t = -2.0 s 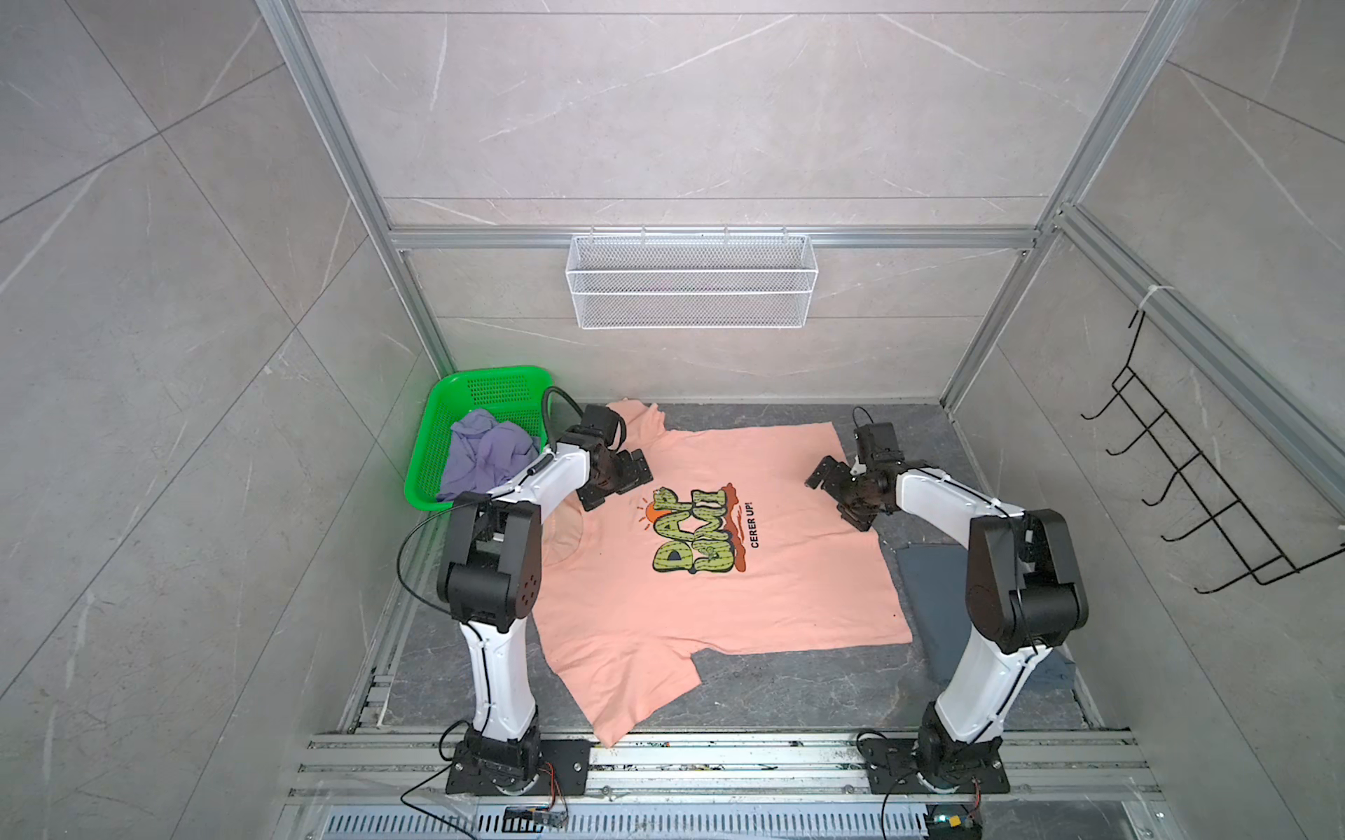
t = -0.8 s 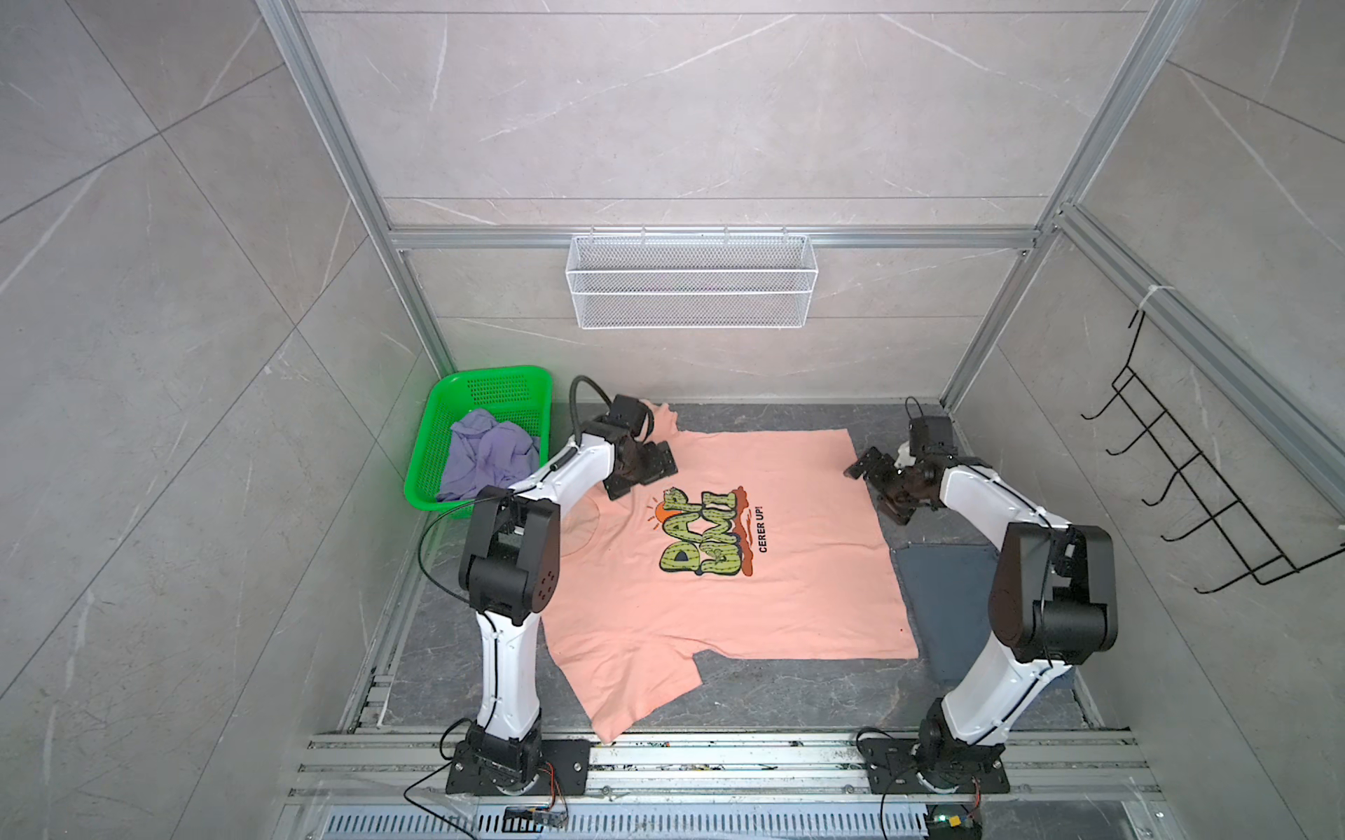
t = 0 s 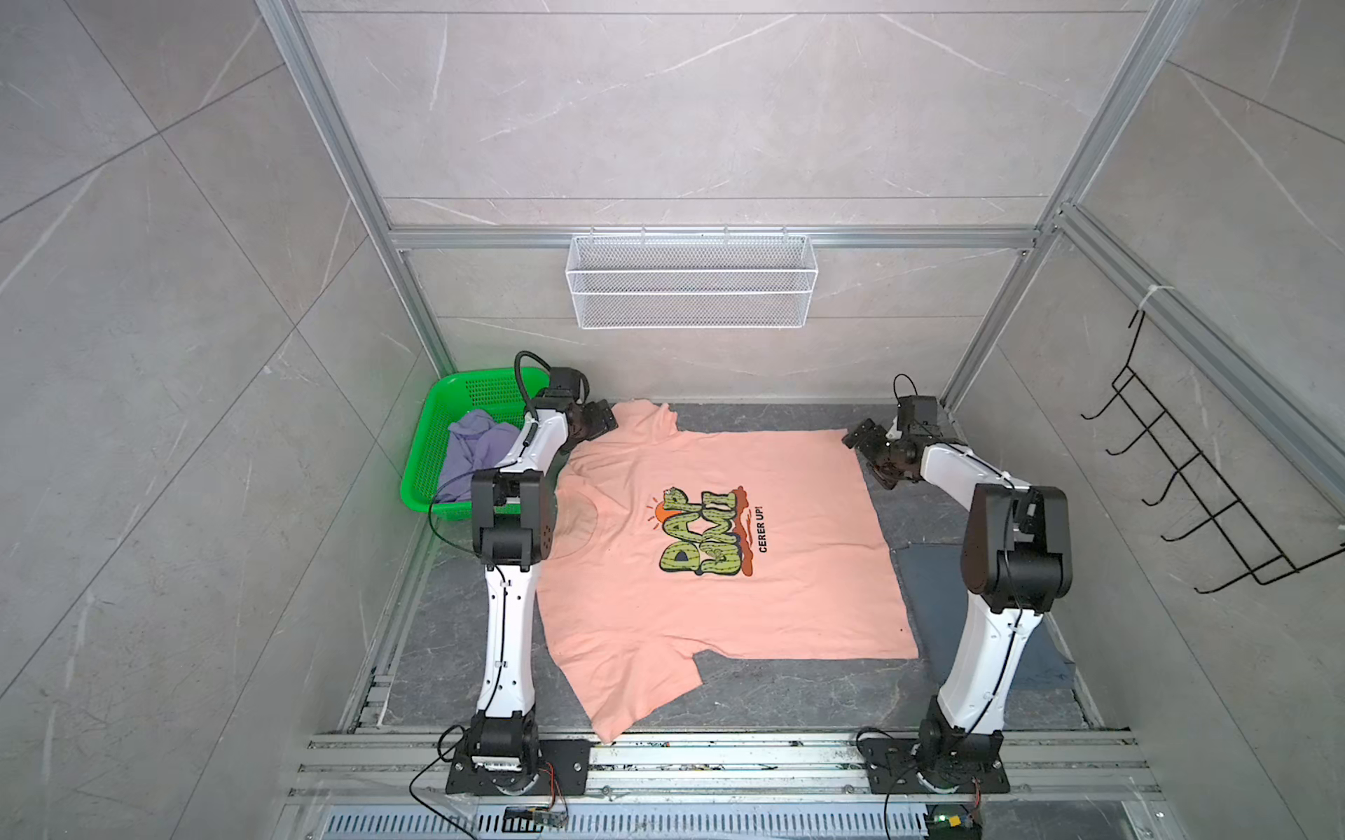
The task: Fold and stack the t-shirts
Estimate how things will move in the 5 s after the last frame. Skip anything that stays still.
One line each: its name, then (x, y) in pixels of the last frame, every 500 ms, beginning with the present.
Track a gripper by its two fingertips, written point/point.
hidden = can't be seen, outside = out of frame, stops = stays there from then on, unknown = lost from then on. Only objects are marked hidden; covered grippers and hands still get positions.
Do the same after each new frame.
robot's left gripper: (579, 436)/(613, 418) (581, 425)/(614, 409) (595, 424)/(626, 409) (599, 424)/(627, 411) (598, 425)/(627, 411) (589, 423)/(621, 408) (592, 424)/(621, 412) (613, 424)/(623, 420) (608, 422)/(609, 422) (587, 403)/(588, 402) (576, 459)/(577, 459)
robot's right gripper: (844, 439)/(870, 467) (838, 430)/(863, 458) (835, 418)/(859, 445) (829, 410)/(849, 429) (833, 432)/(840, 437) (837, 437)/(838, 437) (835, 440)/(836, 441) (834, 441)/(835, 442) (837, 412)/(838, 412) (841, 419)/(842, 419) (860, 454)/(861, 454)

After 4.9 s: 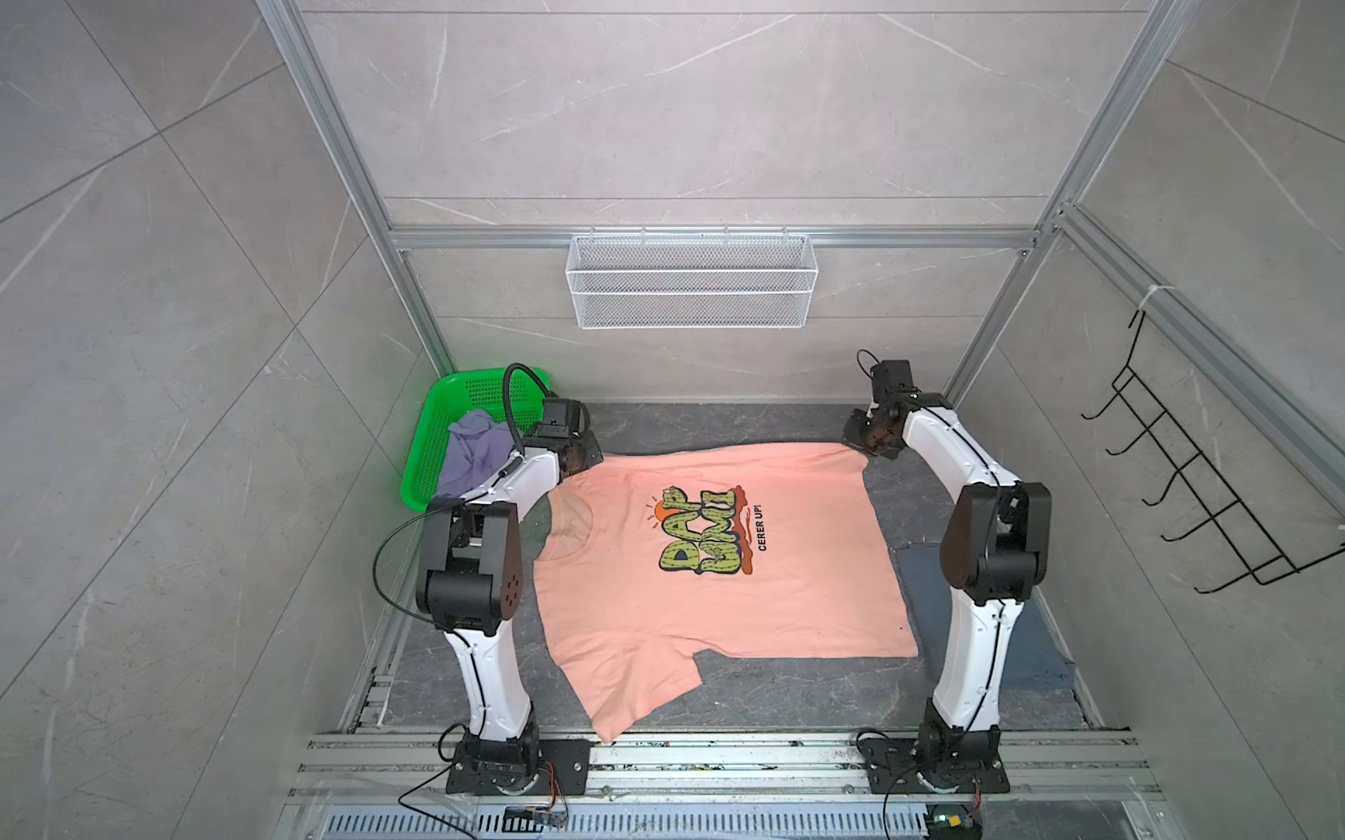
robot's left gripper: (579, 452)/(579, 452) (570, 483)/(570, 482) (567, 509)/(568, 509) (567, 514)/(567, 514) (555, 532)/(568, 524) (556, 482)/(578, 471) (574, 482)/(592, 473) (577, 483)/(590, 477) stops
robot's right gripper: (856, 444)/(857, 445) (862, 481)/(863, 482) (860, 497)/(862, 498) (860, 506)/(861, 506) (859, 510)/(868, 515) (859, 474)/(879, 487) (837, 486)/(856, 501) (832, 496)/(850, 510) stops

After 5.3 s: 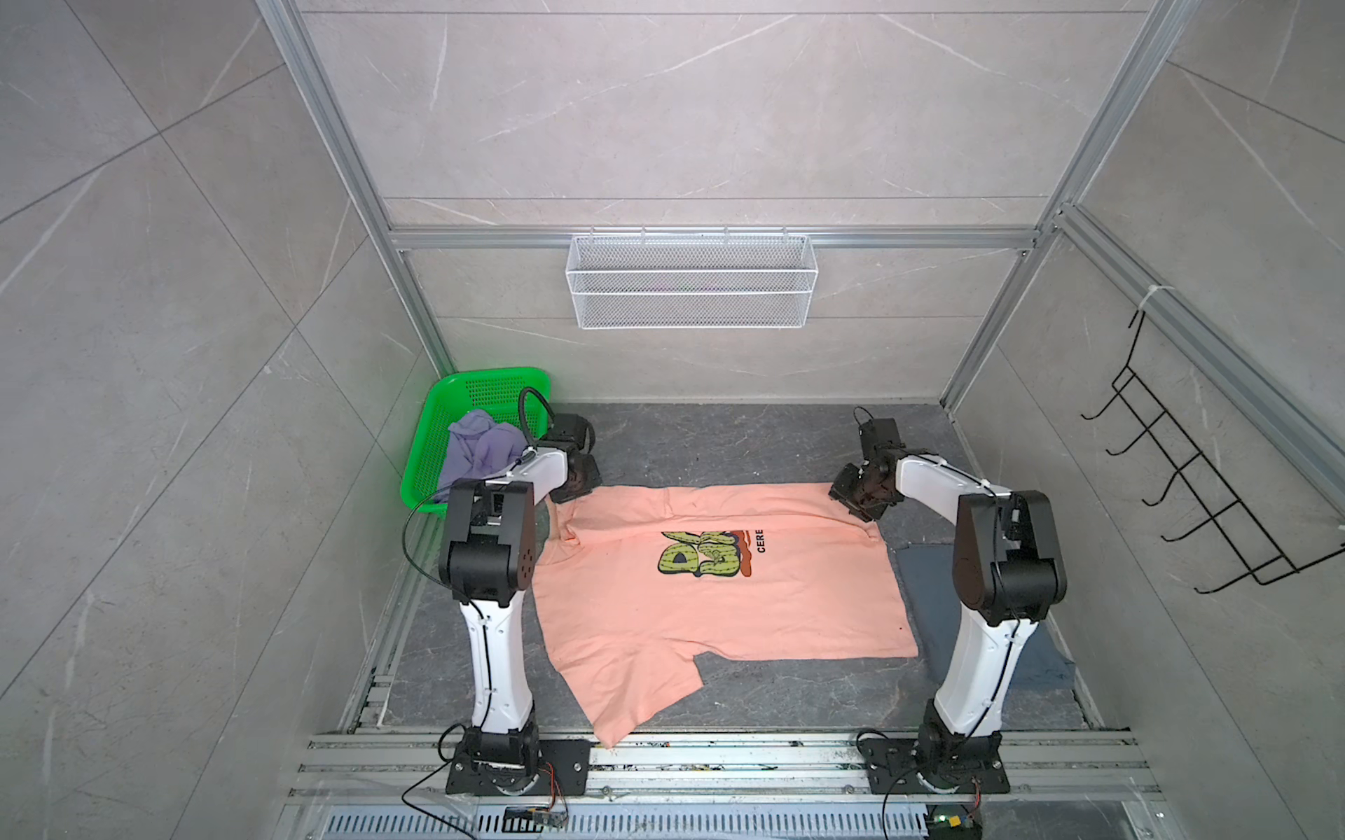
robot's left gripper: (578, 485)/(580, 484) (578, 482)/(578, 482) (571, 474)/(572, 474) (567, 496)/(567, 496) (555, 531)/(555, 531) (565, 578)/(566, 577) (575, 612)/(576, 612) (572, 568)/(594, 558) (640, 539)/(661, 532) stops
robot's right gripper: (832, 496)/(849, 509) (832, 498)/(850, 512) (832, 500)/(850, 513) (830, 505)/(848, 517) (837, 529)/(856, 540) (838, 531)/(858, 541) (843, 535)/(863, 545) stops

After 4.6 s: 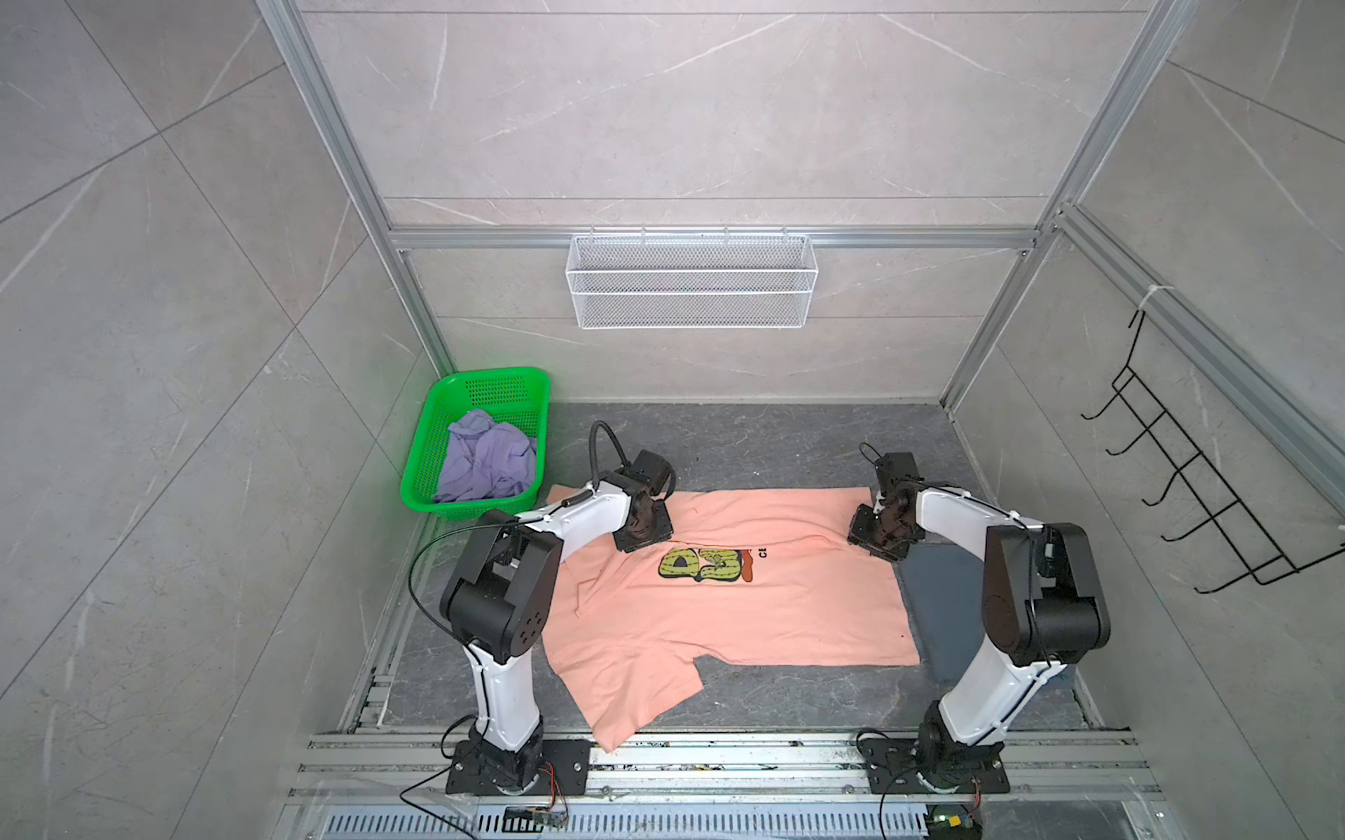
peach printed t-shirt: (706, 592) (706, 592) (706, 592) (706, 594) (706, 594) (708, 589) (712, 575) (708, 527) stops
robot's left gripper: (641, 537)/(661, 530) (651, 537)/(652, 536) (656, 540)/(656, 540) (656, 566)/(674, 561) (606, 510)/(627, 501) (591, 508)/(610, 497) (570, 490)/(588, 478) (577, 449)/(594, 437) (576, 447)/(594, 434) (578, 479)/(617, 455) (605, 618)/(645, 587)
robot's right gripper: (849, 541)/(871, 551) (851, 541)/(872, 551) (851, 541)/(872, 551) (851, 541)/(872, 552) (851, 516)/(872, 528) (835, 501)/(852, 515) (845, 475)/(861, 489) (839, 440)/(854, 453) (842, 434)/(860, 447) (859, 446)/(894, 472) (856, 540)/(892, 568)

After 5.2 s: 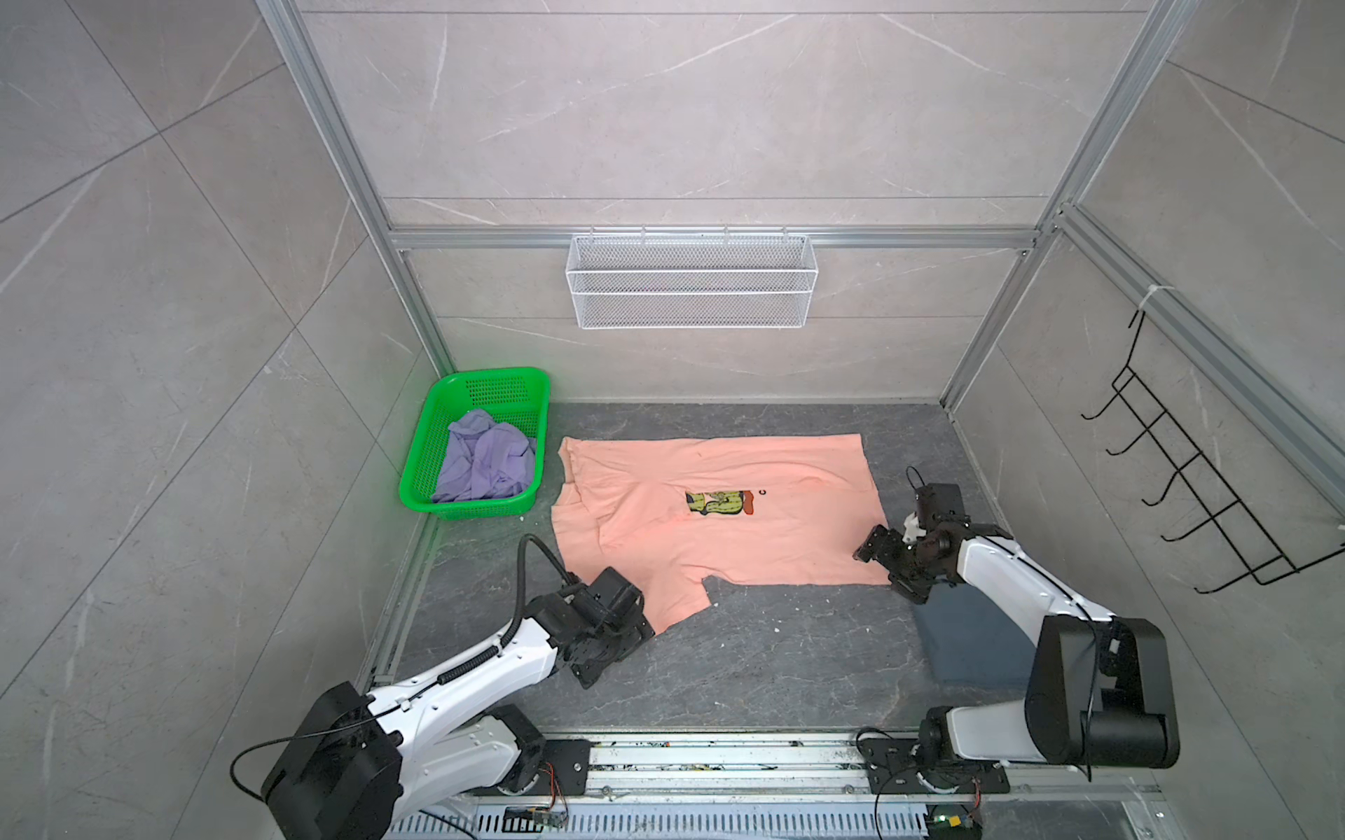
peach printed t-shirt: (706, 523) (706, 523) (706, 523) (706, 523) (706, 522) (706, 522) (708, 518) (718, 501) (721, 493) stops
robot's left gripper: (607, 658)/(645, 626) (609, 661)/(637, 633) (627, 648)/(642, 633) (629, 643)/(630, 643) (604, 623)/(604, 622) (597, 614)/(598, 613) (585, 585)/(585, 584) (591, 482)/(591, 482) (598, 445)/(598, 445) (593, 448)/(593, 448) (581, 447)/(596, 437)
robot's right gripper: (855, 555)/(890, 584) (861, 555)/(895, 586) (880, 552)/(912, 585) (888, 553)/(917, 586) (880, 560)/(902, 588) (883, 565)/(892, 576) (893, 583)/(893, 584) (886, 513)/(887, 514) (879, 497)/(880, 498) (868, 488)/(870, 490) (860, 474)/(877, 491)

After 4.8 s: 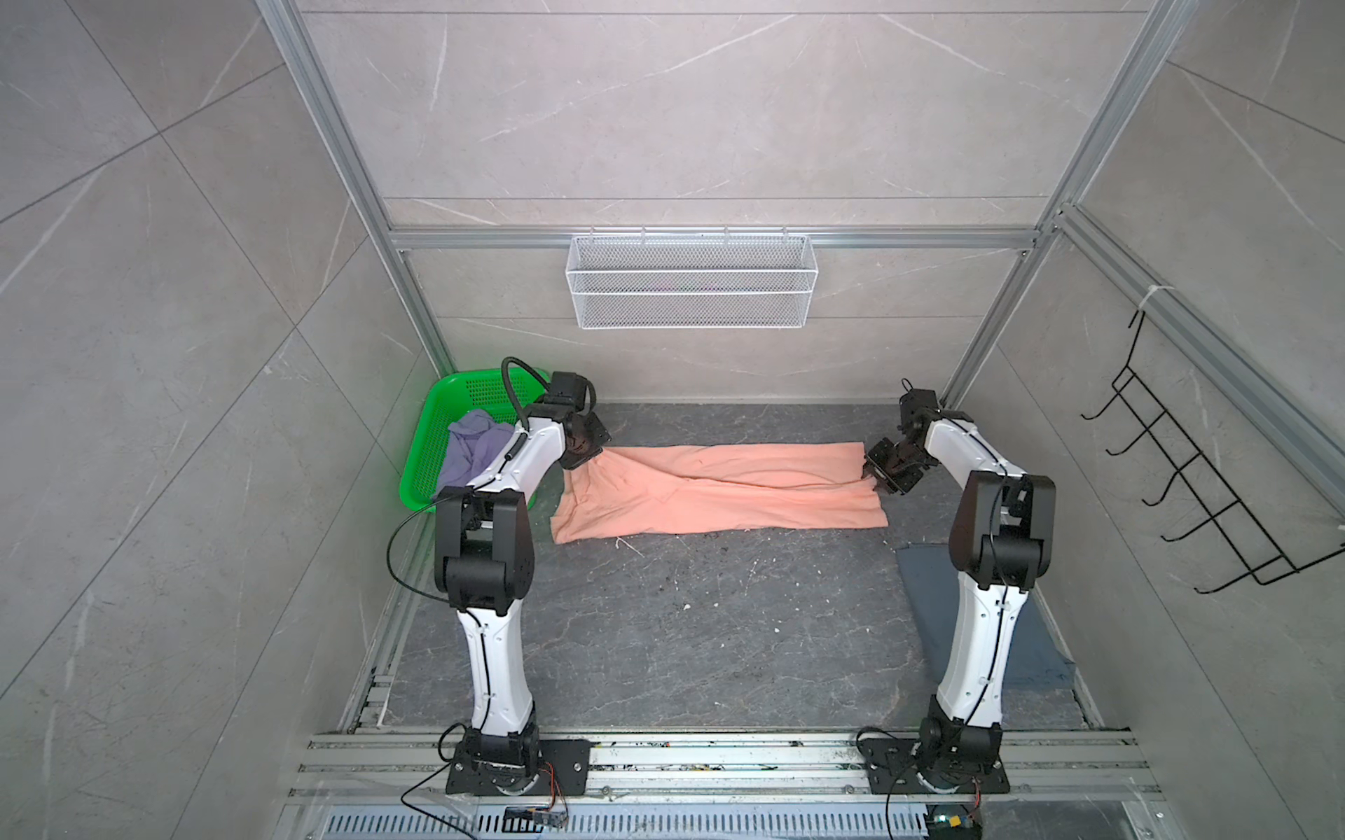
robot's left gripper: (591, 445)/(592, 444) (578, 447)/(597, 434) (576, 491)/(595, 478) (577, 494)/(596, 480) (576, 496)/(595, 482) (577, 497)/(595, 482) (598, 492)/(617, 477) (650, 509)/(666, 496) (661, 510)/(671, 502) (668, 499)/(668, 498) (682, 450)/(682, 449)
robot's right gripper: (863, 477)/(875, 488) (862, 458)/(883, 479) (843, 487)/(862, 507) (829, 487)/(845, 506) (824, 468)/(838, 487) (820, 440)/(831, 459) (820, 450)/(834, 469) (821, 474)/(836, 493) (823, 480)/(839, 499) stops

